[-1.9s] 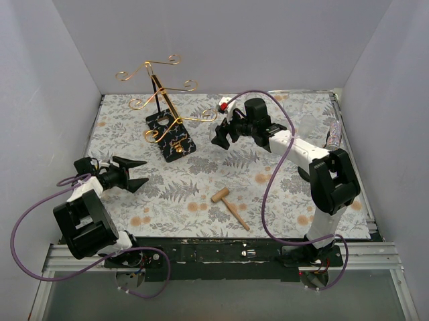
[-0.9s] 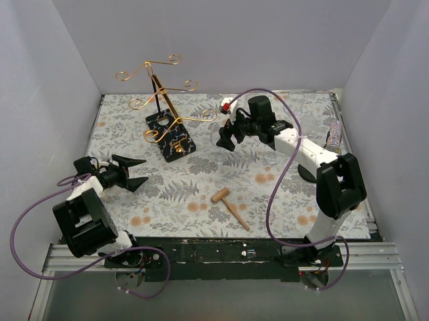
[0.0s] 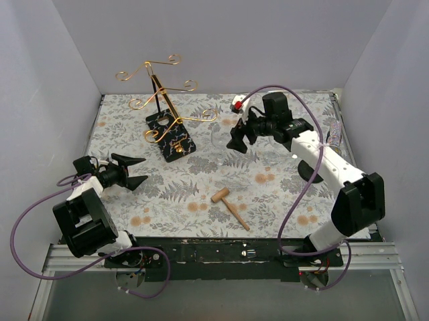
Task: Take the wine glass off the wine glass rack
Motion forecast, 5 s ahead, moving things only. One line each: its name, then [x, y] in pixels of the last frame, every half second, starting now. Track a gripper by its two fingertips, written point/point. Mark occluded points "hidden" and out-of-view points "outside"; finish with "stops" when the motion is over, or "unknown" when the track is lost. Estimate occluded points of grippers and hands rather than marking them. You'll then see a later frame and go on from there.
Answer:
clear wine glass: [252, 113] [252, 113] [252, 113] [252, 113] [252, 113] [252, 113] [252, 113] [252, 113] [247, 115] [233, 118] [221, 119]
robot's left gripper: [147, 175]/[144, 159] [147, 175]/[144, 159] [148, 175]/[145, 159] [149, 175]/[146, 159] [146, 169]/[143, 151] [135, 168]/[140, 153] [129, 162]/[136, 149] [128, 161]/[136, 148] [128, 160]/[136, 147] stops
robot's right gripper: [227, 145]/[235, 128] [235, 163]/[233, 138] [240, 194]/[233, 172] [233, 186]/[229, 177] [240, 102]/[254, 77] [270, 92]/[283, 80] [255, 99]/[268, 88] [244, 104]/[257, 93] [242, 106]/[254, 97] [225, 110]/[234, 100] [213, 110]/[225, 98]

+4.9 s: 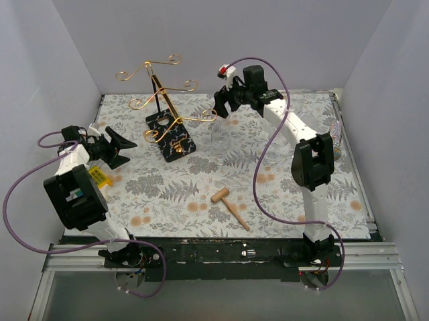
clear wine glass: [277, 141] [277, 141] [277, 141] [276, 142] [260, 146] [238, 157] [232, 161] stops
robot's left gripper: [130, 159]/[136, 145] [133, 157]/[140, 143] [137, 152]/[145, 139] [141, 151]/[150, 140] [141, 151]/[150, 140] [142, 155]/[151, 143] [144, 156]/[152, 144] [144, 156]/[152, 144] [142, 152]/[151, 140] stops
robot's right gripper: [213, 111]/[224, 99] [233, 97]/[247, 87] [273, 125]/[287, 110] [275, 137]/[287, 125] [261, 140]/[268, 129] [234, 154]/[237, 141] [232, 162]/[235, 146] [236, 152]/[239, 135] [258, 115]/[268, 104] [258, 122]/[269, 112] [261, 127]/[271, 115]

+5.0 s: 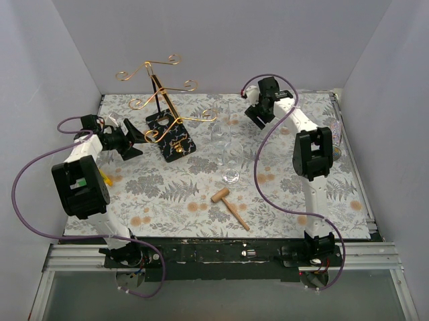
clear champagne flute: [263, 128] [263, 128] [264, 121] [255, 90] [242, 89] [234, 92] [235, 100] [234, 99] [234, 92] [235, 88] [236, 92]
robot's left gripper: [143, 152]/[151, 140] [143, 152]/[151, 139] [142, 149]/[150, 136] [118, 116]/[134, 112] [191, 49]/[204, 79] [231, 80]/[230, 106] [227, 83]/[224, 98] [224, 90]/[223, 93] [216, 90]/[216, 93] [220, 93]/[221, 95] [224, 96]/[225, 98]
robot's right gripper: [261, 127]/[271, 116] [262, 133]/[271, 124] [266, 129]/[275, 120] [262, 113]/[271, 103] [253, 104]/[259, 91] [251, 121]/[254, 108] [250, 125]/[253, 112] [247, 130]/[252, 113] [257, 112]/[266, 90] [256, 102]/[262, 83] [252, 97]/[254, 87]

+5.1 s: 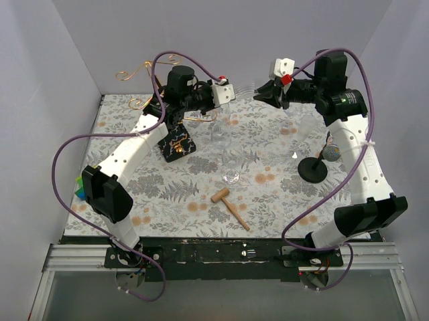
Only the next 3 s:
clear champagne flute: [237, 93] [243, 87] [259, 89] [275, 127] [272, 137] stops
robot's left gripper: [225, 97]/[225, 99] [222, 83]/[230, 106] [220, 74]/[231, 97] [217, 73]/[229, 96] [217, 74]/[229, 97] [216, 73]/[228, 97] [213, 73]/[228, 95]
robot's right gripper: [253, 96]/[253, 92] [258, 87]/[258, 87] [268, 88]/[268, 88] [274, 120]/[274, 120] [272, 130]/[272, 129] [268, 137]/[273, 121] [268, 104]/[284, 86]

